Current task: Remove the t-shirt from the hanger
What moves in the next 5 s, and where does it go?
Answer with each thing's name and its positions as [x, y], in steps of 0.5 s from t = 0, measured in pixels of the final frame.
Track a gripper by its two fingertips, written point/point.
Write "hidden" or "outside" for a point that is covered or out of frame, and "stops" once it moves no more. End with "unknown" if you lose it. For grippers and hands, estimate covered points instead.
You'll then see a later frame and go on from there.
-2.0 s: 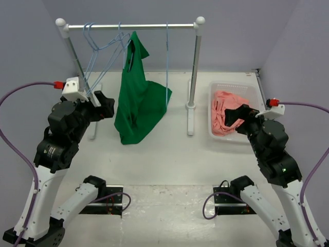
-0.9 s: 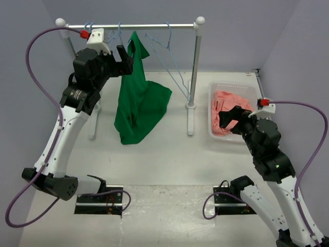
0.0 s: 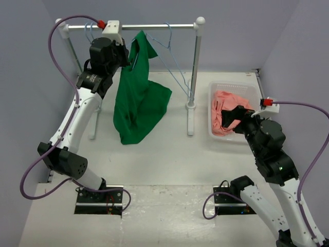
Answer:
green t-shirt: [139, 100] [129, 102] [128, 130] [134, 147] [137, 147] [144, 146] [146, 146] [142, 147] [141, 147] [143, 153] [143, 154]
blue wire hanger: [127, 61] [112, 62] [120, 107] [134, 136] [136, 137] [142, 132] [142, 125] [140, 106] [139, 97] [133, 89] [129, 86]
robot's left gripper: [127, 51]/[127, 51] [109, 56]/[109, 56] [123, 106]/[123, 106] [132, 133]/[132, 133] [134, 137]/[134, 137] [131, 137]/[131, 137] [132, 131]/[132, 131] [131, 111]/[131, 111] [132, 109]/[132, 109] [127, 99]/[127, 99] [122, 88]/[122, 88]
robot's right gripper: [223, 110]/[243, 113] [222, 111]/[241, 114] [199, 124]/[214, 115] [190, 139]/[198, 122] [184, 128]/[184, 127] [205, 105]/[205, 105] [202, 113]/[202, 113] [190, 135]/[200, 123] [152, 144]/[156, 126] [142, 157]/[142, 157] [162, 139]/[176, 128]

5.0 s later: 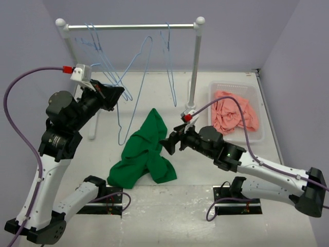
green t-shirt: [143, 154] [143, 154] [143, 154] [143, 154] [143, 154] [143, 154] [143, 154] [144, 154] [155, 151] [177, 136] [220, 102]
blue wire hanger: [129, 87] [125, 74] [130, 60] [139, 54] [144, 58] [130, 62] [136, 62] [132, 63] stops
robot's left gripper: [122, 88]/[122, 88] [118, 75]/[118, 75] [128, 49]/[128, 49] [138, 43]/[138, 43] [142, 51]/[142, 51] [130, 66]/[150, 67] [102, 107]/[121, 107] [96, 126]/[116, 125] [95, 126]/[115, 124] [94, 122]/[114, 120] [94, 119]/[114, 116]
robot's right gripper: [160, 141]/[174, 129] [182, 133]/[200, 128] [191, 131]/[209, 128] [193, 130]/[212, 128] [194, 131]/[213, 130] [191, 134]/[210, 131] [162, 159]/[175, 145] [135, 166]/[146, 152] [139, 156]/[140, 155] [178, 125]/[179, 125] [245, 75]/[246, 75]

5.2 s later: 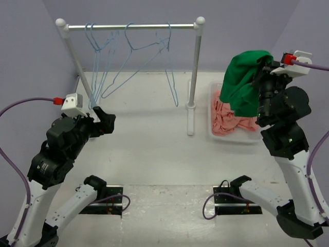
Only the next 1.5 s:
green t-shirt: [244, 82] [232, 110] [229, 118] [231, 118]
robot's left gripper: [94, 118]/[114, 115] [95, 117]/[115, 114] [98, 116]/[118, 113] [100, 114]/[120, 111]
robot's right gripper: [264, 59]/[266, 60] [244, 92]/[245, 93] [236, 116]/[246, 122] [251, 96]/[269, 109]

